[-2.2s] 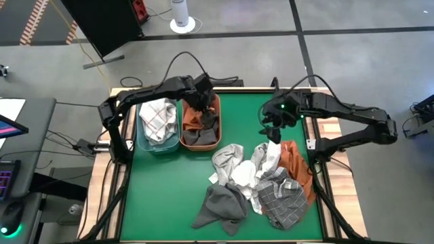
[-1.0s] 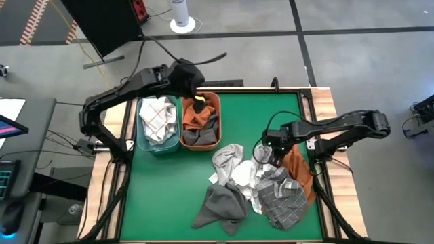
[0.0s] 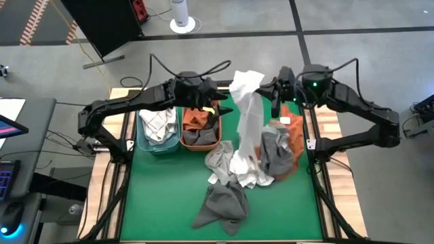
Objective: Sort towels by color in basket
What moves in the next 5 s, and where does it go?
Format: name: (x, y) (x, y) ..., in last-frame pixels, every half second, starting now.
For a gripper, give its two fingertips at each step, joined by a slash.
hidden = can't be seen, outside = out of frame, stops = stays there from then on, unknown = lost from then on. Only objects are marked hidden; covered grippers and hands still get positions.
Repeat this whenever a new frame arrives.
white towel: (248, 115) (237, 100) (237, 92) (235, 79) (201, 76) (168, 87) (156, 102) (156, 119) (156, 129) stops
robot's left gripper: (228, 98)/(232, 109) (236, 94)/(240, 105) (242, 86)/(245, 94) (239, 75)/(239, 75) (200, 66)/(200, 66) (162, 71)/(162, 71) (149, 94)/(149, 94) (154, 113)/(154, 113) (154, 124)/(154, 124) (156, 130)/(160, 132) (154, 124)/(162, 128)
robot's right gripper: (253, 89)/(253, 89) (244, 63)/(244, 63) (235, 65)/(235, 64) (233, 80)/(234, 74) (243, 87)/(246, 77) (238, 87)/(241, 78) (238, 85)/(242, 76) (239, 86)/(243, 77) (239, 88)/(243, 79) (238, 92)/(242, 82) (239, 95)/(243, 86)

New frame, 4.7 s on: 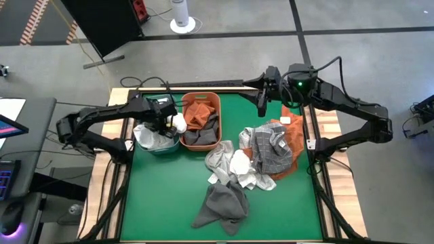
robot's left gripper: (157, 129)/(163, 132) (151, 118)/(159, 123) (177, 107)/(182, 115) (178, 123)/(179, 132) (174, 121)/(174, 121) (153, 128)/(153, 128) (159, 128)/(159, 129) (158, 134)/(159, 136) (158, 125)/(164, 134) (166, 113)/(173, 122) (187, 96)/(194, 105)
robot's right gripper: (239, 93)/(242, 84) (239, 95)/(243, 86) (240, 97)/(243, 88) (239, 99)/(243, 89) (239, 98)/(243, 89) (239, 98)/(243, 89) (239, 99)/(243, 90) (239, 99)/(243, 90) (243, 103)/(246, 94) (258, 132)/(263, 126) (267, 140)/(271, 136)

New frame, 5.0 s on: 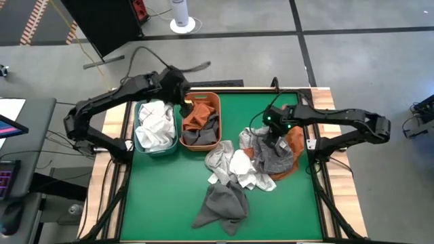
gray checkered towel: (273, 150) (273, 148) (273, 148) (274, 148) (276, 148) (258, 124) (231, 87) (234, 79) (219, 77) (205, 97) (205, 113)
robot's left gripper: (187, 96)/(194, 105) (198, 81)/(204, 90) (200, 82)/(205, 91) (199, 84)/(204, 93) (196, 86)/(201, 96) (206, 83)/(211, 93) (227, 82)/(232, 91) (232, 77)/(236, 84) (216, 75)/(216, 76) (204, 93)/(204, 93) (207, 123)/(208, 123)
robot's right gripper: (267, 140)/(271, 136) (251, 119)/(251, 119) (252, 123)/(255, 118) (259, 140)/(263, 131) (267, 139)/(268, 138) (252, 104)/(252, 104) (241, 70)/(242, 69) (227, 78)/(227, 77) (238, 88)/(239, 82) (239, 89)/(241, 83) (241, 93)/(244, 87)

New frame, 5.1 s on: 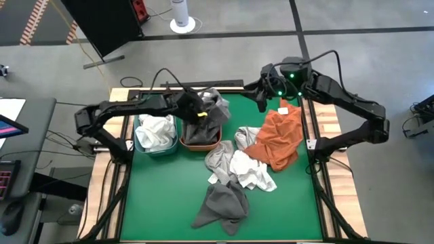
gray checkered towel: (205, 116) (205, 117) (205, 118) (205, 119) (205, 118) (204, 118) (203, 119) (203, 119) (202, 119) (201, 120) (198, 122)
robot's left gripper: (208, 121)/(208, 121) (206, 127)/(207, 128) (208, 123)/(211, 128) (206, 110)/(210, 121) (217, 98)/(221, 110) (208, 119)/(213, 128) (206, 114)/(211, 123) (212, 102)/(217, 112) (207, 111)/(212, 120) (206, 117)/(211, 125) (204, 116)/(209, 125)
robot's right gripper: (241, 94)/(243, 88) (239, 100)/(241, 94) (239, 101)/(242, 95) (239, 101)/(242, 94) (239, 101)/(242, 95) (239, 104)/(241, 98) stops

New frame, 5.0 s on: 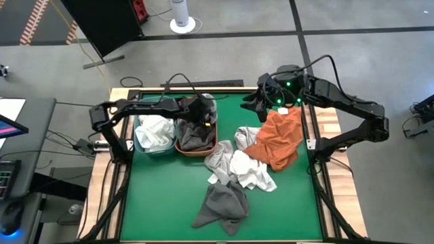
dark gray towel: (222, 207) (222, 207) (222, 207) (222, 207) (225, 209) (219, 193) (212, 170) (211, 137) (210, 104) (205, 114) (202, 119)
robot's left gripper: (204, 116)/(209, 125) (205, 102)/(210, 112) (195, 89)/(202, 96) (190, 90)/(196, 98) (180, 92)/(186, 101) (172, 92)/(177, 100) (171, 96)/(172, 105) (170, 89)/(173, 98) (173, 81)/(181, 89) (189, 82)/(197, 89) (177, 85)/(186, 90)
robot's right gripper: (240, 106)/(242, 100) (246, 118)/(247, 111) (241, 172)/(238, 163) (231, 197)/(233, 189) (233, 207)/(237, 198) (232, 192)/(232, 191) (207, 130)/(207, 130) (205, 76)/(205, 76) (213, 79)/(213, 79) (206, 90)/(206, 89) (202, 99)/(202, 99)

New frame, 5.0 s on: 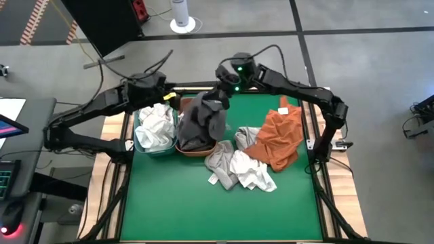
dark gray towel: (202, 119) (200, 121) (201, 124) (200, 122) (200, 121) (200, 122) (202, 127) stops
robot's left gripper: (177, 85)/(186, 90) (167, 81)/(176, 85) (164, 79)/(173, 84) (167, 84)/(175, 89) (170, 91)/(179, 98) (194, 111)/(201, 119) (200, 124)/(207, 131) (198, 110)/(205, 118) (206, 131)/(208, 141) (204, 128)/(207, 138) (206, 116)/(210, 126)
robot's right gripper: (202, 99)/(202, 99) (203, 123)/(203, 122) (207, 132)/(207, 129) (201, 132)/(203, 124) (205, 116)/(207, 107) (227, 85)/(231, 77) (225, 83)/(229, 74) (227, 80)/(231, 71) (228, 77)/(231, 68) (229, 79)/(233, 70) (228, 84)/(231, 75)

